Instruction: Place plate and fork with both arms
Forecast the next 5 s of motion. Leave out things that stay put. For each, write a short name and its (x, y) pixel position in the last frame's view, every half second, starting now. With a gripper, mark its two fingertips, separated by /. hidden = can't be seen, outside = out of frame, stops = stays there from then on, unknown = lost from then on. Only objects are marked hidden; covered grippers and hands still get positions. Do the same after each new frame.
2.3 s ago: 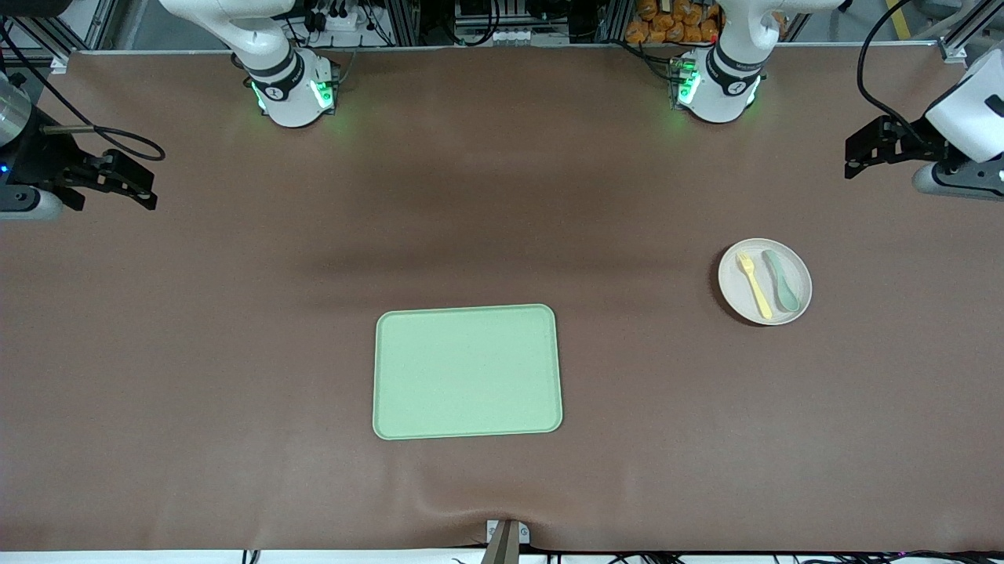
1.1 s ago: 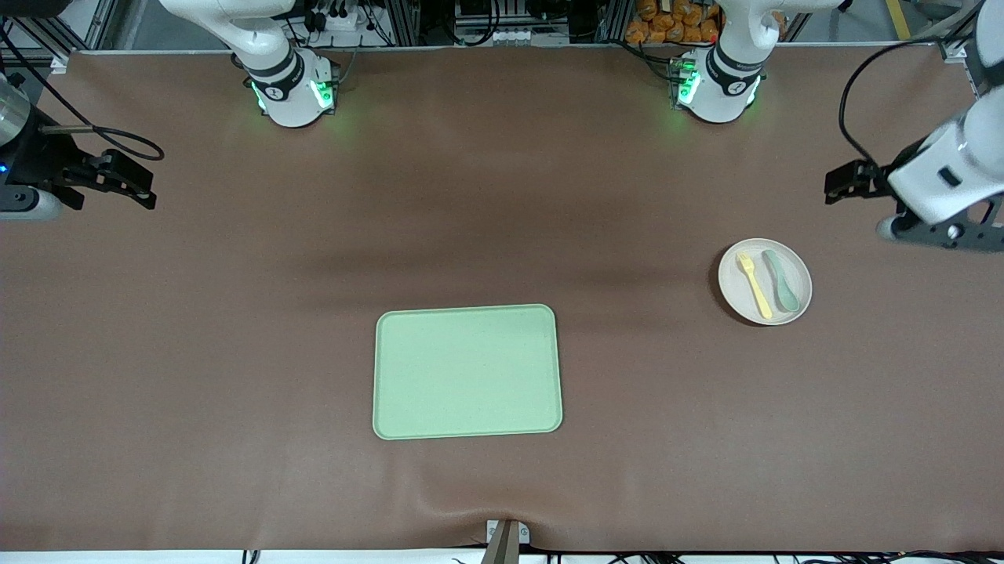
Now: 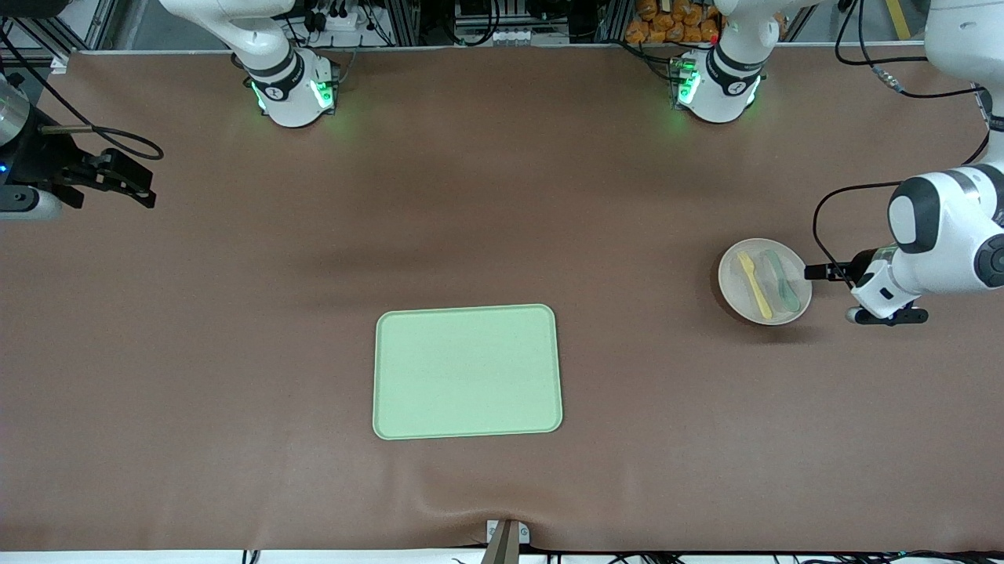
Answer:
round beige plate: (764, 282) (764, 282) (764, 282) (764, 282) (761, 282) (757, 294) (734, 316) (683, 333) (608, 340) (534, 347) (492, 351)
yellow fork: (755, 285) (755, 285) (755, 285) (755, 285) (753, 285) (749, 297) (726, 320) (674, 338) (601, 345) (527, 352) (486, 356)
grey-green spoon: (781, 280) (781, 280) (781, 280) (781, 280) (778, 281) (776, 294) (756, 316) (706, 333) (630, 339) (555, 346) (512, 350)
robot's left gripper: (807, 274)/(849, 273) (802, 279)/(842, 276) (794, 274)/(832, 273) (789, 273)/(826, 273) (789, 283)/(802, 284) (793, 296)/(797, 297) (794, 312)/(797, 312) (728, 333)/(730, 334) (594, 336)/(596, 336) (540, 350)/(542, 350) (535, 347)/(537, 347)

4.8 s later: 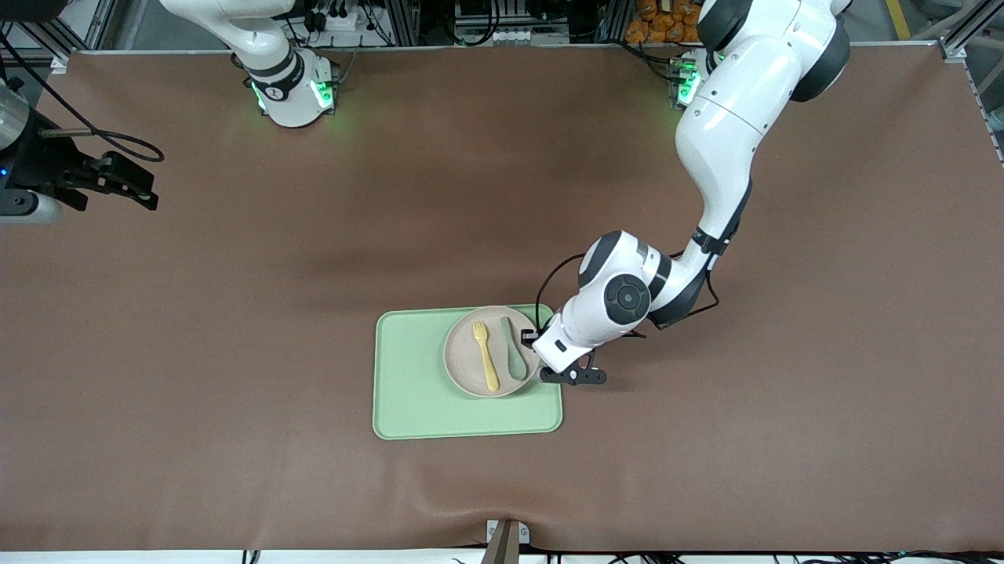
robot's left gripper: (535, 346)/(537, 346) (532, 347)/(535, 347) (519, 362)/(545, 363) (573, 370)/(618, 368) (703, 335)/(756, 334) (786, 281)/(847, 284) (843, 215)/(909, 217) (850, 202)/(917, 204) stops
robot's right gripper: (87, 204)/(153, 203) (105, 223)/(168, 222) (113, 230)/(174, 230) (164, 272)/(223, 268) (287, 319)/(340, 309) (370, 346)/(418, 340) (414, 342)/(449, 335) (444, 339)/(475, 332) (457, 334)/(483, 328) stops

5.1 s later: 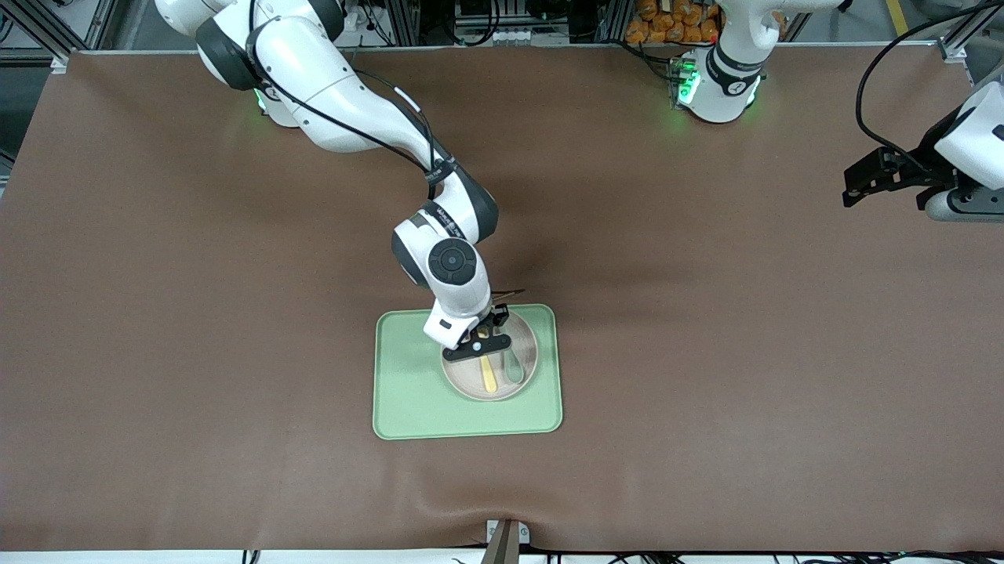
yellow fork: (485, 356) (483, 356) (460, 367) (435, 378) (419, 384) stops
robot's right gripper: (465, 333)/(487, 328) (467, 335)/(479, 332) (466, 340)/(478, 337) (441, 349)/(454, 348) (405, 356)/(418, 355) (405, 354)/(420, 353) (383, 353)/(426, 352) (313, 353)/(361, 359) (219, 308)/(273, 322) (139, 238)/(198, 250) (78, 217)/(139, 227)

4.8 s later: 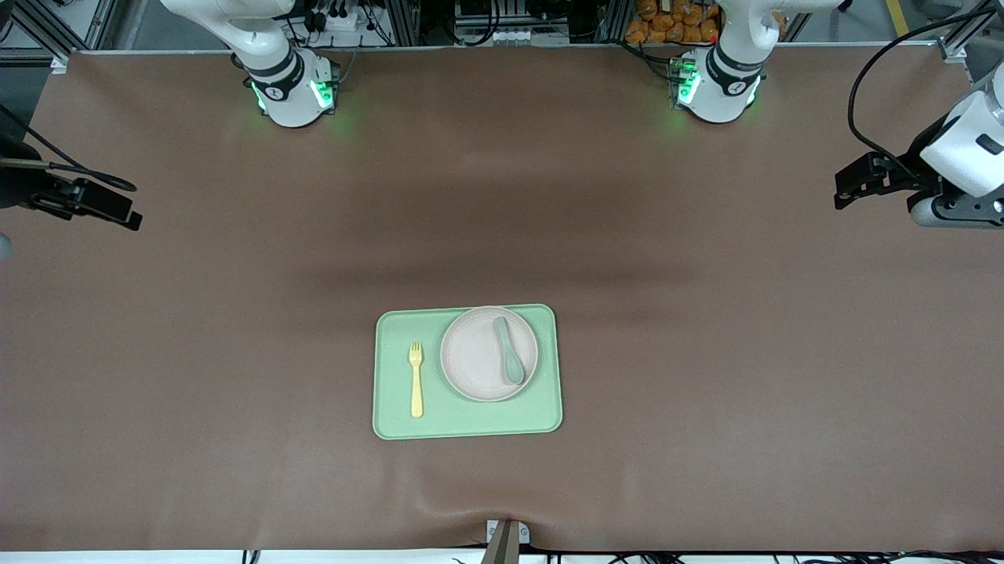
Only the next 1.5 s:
robot's right gripper: (77, 214)/(139, 224) (102, 214)/(160, 223) (93, 202)/(152, 212) (81, 202)/(143, 208)

